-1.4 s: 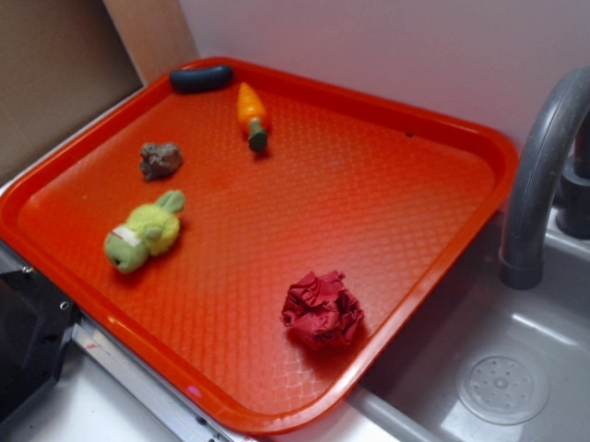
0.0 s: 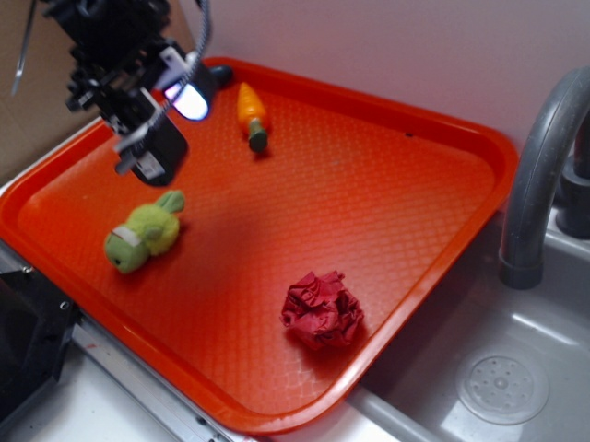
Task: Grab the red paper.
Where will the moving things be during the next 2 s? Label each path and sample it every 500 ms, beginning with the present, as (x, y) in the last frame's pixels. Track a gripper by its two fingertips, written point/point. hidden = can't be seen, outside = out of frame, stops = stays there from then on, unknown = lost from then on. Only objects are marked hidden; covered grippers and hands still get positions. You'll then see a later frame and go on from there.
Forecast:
crumpled red paper: (322, 310) (322, 310) (326, 319) (342, 312) (352, 308)
black robot gripper: (171, 171)/(203, 110) (221, 282)/(260, 212) (284, 352)/(318, 279) (315, 356)/(342, 289) (334, 359)/(357, 295)

